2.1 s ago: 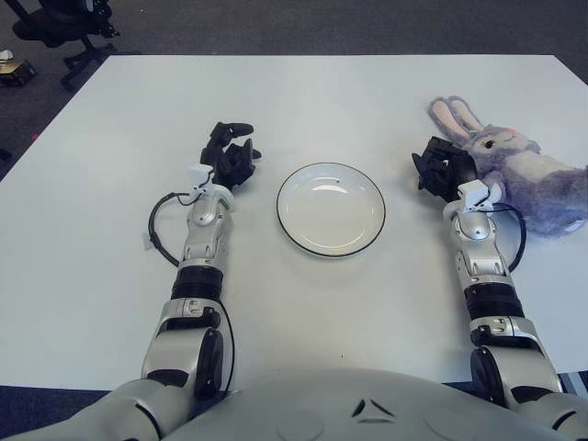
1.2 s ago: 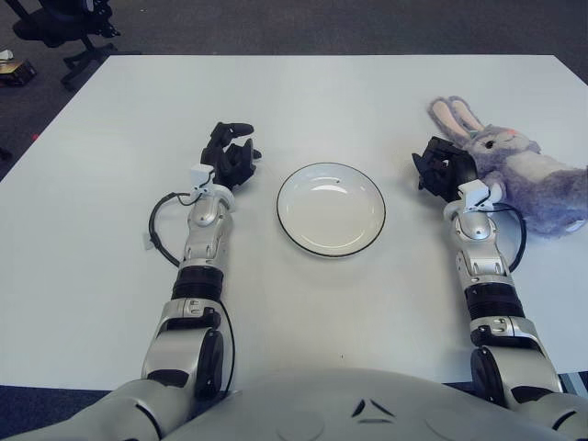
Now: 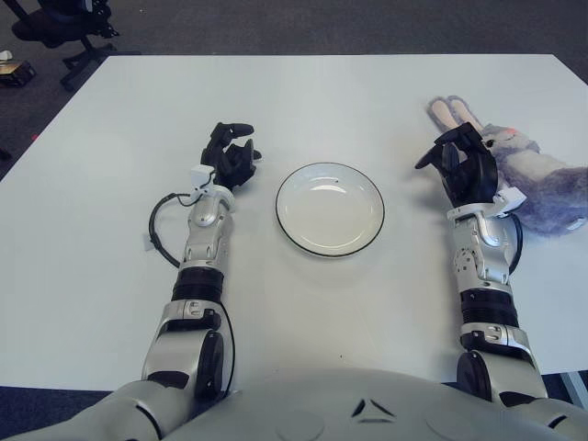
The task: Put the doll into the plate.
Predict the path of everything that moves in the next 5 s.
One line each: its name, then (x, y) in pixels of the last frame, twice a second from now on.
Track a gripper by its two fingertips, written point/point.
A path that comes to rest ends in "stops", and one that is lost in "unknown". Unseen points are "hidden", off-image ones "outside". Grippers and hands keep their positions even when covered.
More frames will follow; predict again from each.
right gripper: (447, 147)/(416, 167) (462, 134)/(444, 139) (476, 122)/(472, 111) (491, 121)/(503, 93) (485, 155)/(519, 94) (490, 170)/(529, 95) (504, 183)/(538, 111) (519, 195)/(548, 127) (530, 199)/(558, 137) (533, 202)/(559, 146) (530, 198)/(557, 149)

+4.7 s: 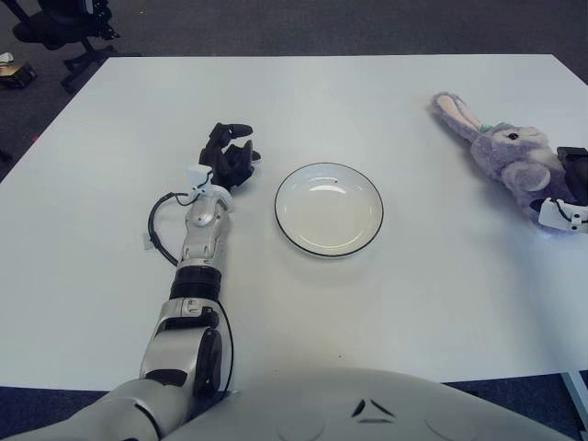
purple plush rabbit: (529, 169) (528, 164) (527, 158) (528, 154) (529, 151) (521, 151) (512, 151) (509, 152) (505, 151) (494, 145) (489, 141)
right gripper: (531, 204)/(558, 151) (529, 194)/(557, 148) (525, 185)/(554, 144) (521, 177)/(551, 142) (518, 172)/(549, 142) (516, 176)/(541, 141) (515, 182)/(532, 142) (515, 182)/(529, 144) (511, 176)/(525, 144) (498, 158)/(510, 131) (476, 130)/(487, 114)

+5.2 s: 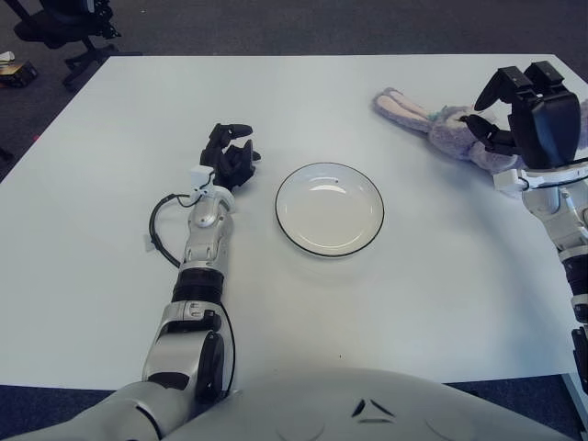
right gripper: (466, 118)/(476, 108) (464, 104)/(470, 98) (459, 102)/(465, 96) (455, 107)/(462, 90) (455, 130)/(468, 80) (473, 136)/(484, 78) (479, 137)/(490, 81) (481, 130)/(494, 78) (477, 124)/(495, 77) (473, 118)/(496, 75) (473, 122)/(496, 90)

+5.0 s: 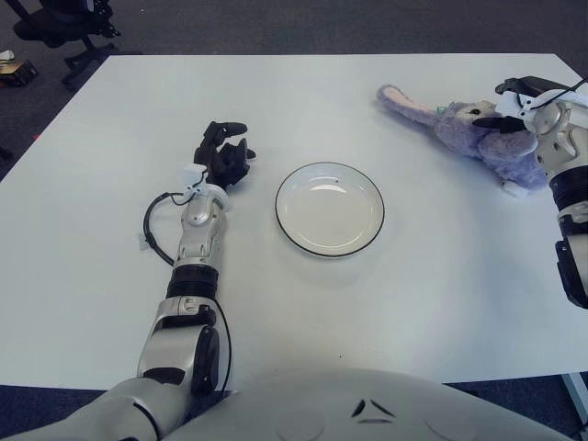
right gripper: (473, 122)/(496, 90) (471, 126)/(495, 101) (468, 125)/(494, 106) (465, 128)/(491, 108) (465, 130)/(488, 109) (467, 133)/(485, 110) (469, 135)/(482, 111) (478, 146)/(483, 116) (492, 155)/(479, 123) (493, 160)/(483, 128) (494, 163)/(487, 130)

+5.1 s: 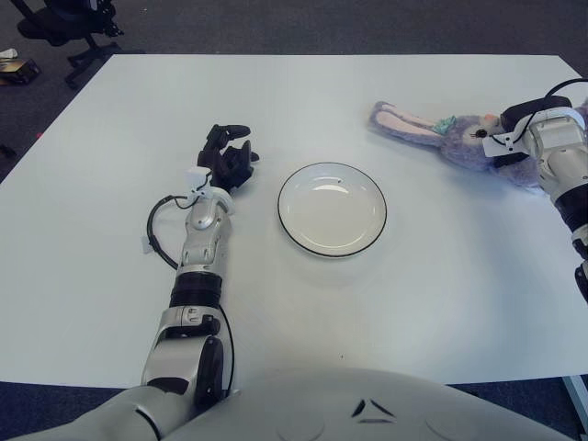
purple plush rabbit: (495, 143) (495, 144) (501, 142) (500, 143) (500, 143) (475, 117) (455, 106) (428, 107) (397, 117) (367, 141) (350, 163)
right gripper: (494, 164)/(488, 130) (494, 164)/(496, 128) (496, 160)/(507, 121) (497, 160)/(509, 120) (498, 160)/(510, 119) (471, 139)/(479, 93) (456, 130)/(459, 80) (438, 128)/(431, 79) (416, 135)/(401, 85) (395, 153)/(372, 105) (383, 170)/(355, 126)

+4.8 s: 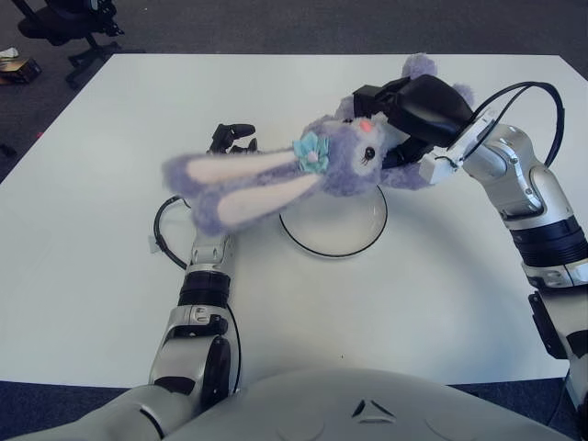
purple plush rabbit: (353, 154) (345, 176) (338, 191) (336, 200) (332, 203) (331, 203) stops
left gripper: (254, 140)/(254, 130) (256, 140)/(255, 130) (257, 139)/(256, 130) (258, 139)/(256, 130) (258, 139)/(256, 130) (259, 138)/(257, 129) (261, 138)/(258, 128) (263, 138)/(260, 128) stops
right gripper: (383, 163)/(356, 118) (382, 180)/(353, 139) (378, 192)/(349, 155) (374, 198)/(350, 164) (371, 200)/(351, 169) (386, 199)/(352, 153) (405, 196)/(352, 132) (424, 191)/(355, 107) (433, 163)/(371, 61) (454, 127)/(405, 2) (458, 100)/(487, 0)

